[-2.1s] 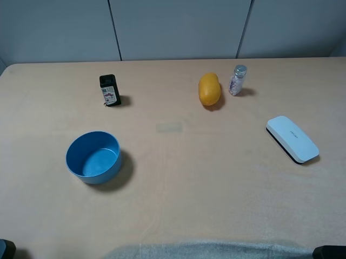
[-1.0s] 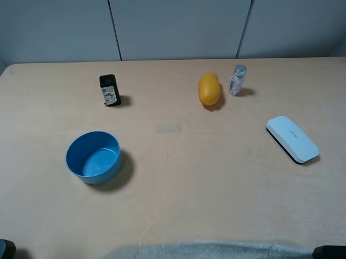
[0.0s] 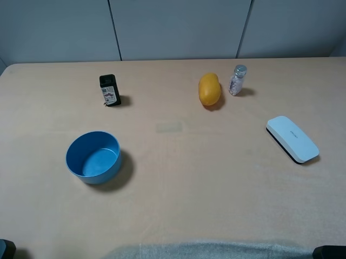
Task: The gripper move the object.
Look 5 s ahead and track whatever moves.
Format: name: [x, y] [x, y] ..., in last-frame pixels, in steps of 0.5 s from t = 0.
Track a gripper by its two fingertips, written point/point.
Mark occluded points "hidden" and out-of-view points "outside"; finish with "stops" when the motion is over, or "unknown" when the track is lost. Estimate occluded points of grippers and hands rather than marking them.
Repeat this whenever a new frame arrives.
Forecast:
white whiteboard eraser: [292, 140] [292, 140] [292, 140] [292, 140] [292, 140] [292, 140] [294, 140] [295, 141] [295, 141] [300, 137] [307, 135]
black robot gripper: outside [330, 133]/[345, 119] [309, 135]/[333, 118] [295, 138]/[321, 120] [284, 144]/[311, 126] [279, 148]/[306, 130] [280, 149]/[304, 133] [282, 150]/[303, 135] [282, 150]/[303, 135] [285, 146]/[308, 132] [290, 143]/[314, 129]

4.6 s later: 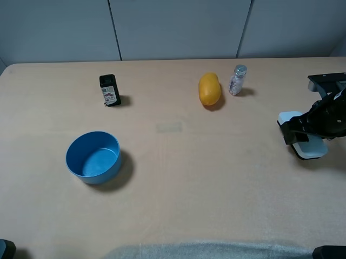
white whiteboard eraser: [303, 135] [308, 134] [304, 137] [299, 139] [290, 142] [268, 141] [243, 131] [211, 131] [186, 132] [175, 131] [159, 129]
black robot gripper: [287, 144]/[310, 130] [291, 143]/[316, 128] [286, 145]/[312, 130] [281, 147]/[308, 132] [271, 150]/[299, 135] [249, 150]/[278, 135] [224, 141]/[254, 126] [193, 141]/[223, 127] [169, 142]/[199, 129] [158, 139]/[189, 128] [142, 138]/[173, 127]

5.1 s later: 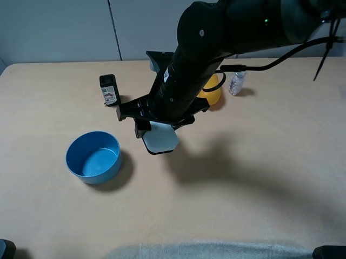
white whiteboard eraser: [155, 129] [146, 138] [145, 140] [146, 139] [150, 150] stops
black robot gripper: [138, 138]/[169, 126] [131, 147]/[160, 136] [130, 150]/[158, 138] [132, 149]/[160, 137] [128, 150]/[167, 135] [127, 151]/[168, 134] [133, 141]/[176, 123] [139, 131]/[186, 110] [145, 120]/[195, 97] [190, 118]/[247, 93] [244, 115]/[306, 90]

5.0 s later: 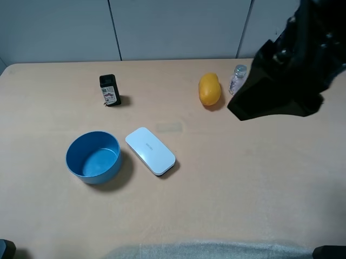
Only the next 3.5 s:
black robot gripper: [238, 117]/[303, 92] [314, 89]/[344, 68] outside outside outside outside outside outside

